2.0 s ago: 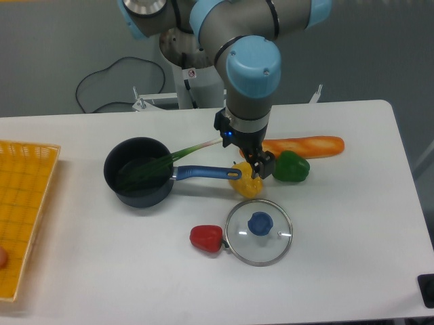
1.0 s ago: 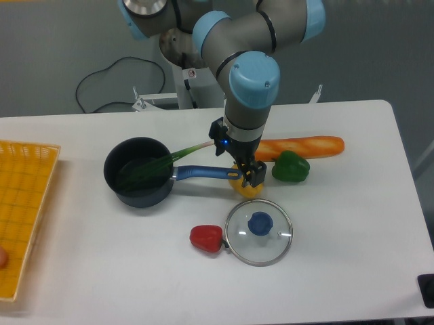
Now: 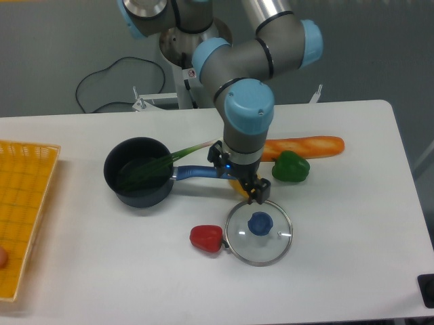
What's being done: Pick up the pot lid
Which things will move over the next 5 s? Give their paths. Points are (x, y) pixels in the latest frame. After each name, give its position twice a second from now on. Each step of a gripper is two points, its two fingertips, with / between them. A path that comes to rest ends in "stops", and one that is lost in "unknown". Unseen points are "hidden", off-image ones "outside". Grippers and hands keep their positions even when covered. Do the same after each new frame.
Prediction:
gripper: (252, 200)/(223, 176) (268, 213)/(234, 197) (276, 222)/(241, 207) (284, 227)/(250, 213) (287, 232)/(252, 219) (284, 232)/(250, 218) (282, 232)/(248, 218) (281, 232)/(248, 218) (281, 232)/(248, 218) (278, 232)/(249, 219) (274, 230)/(254, 221)

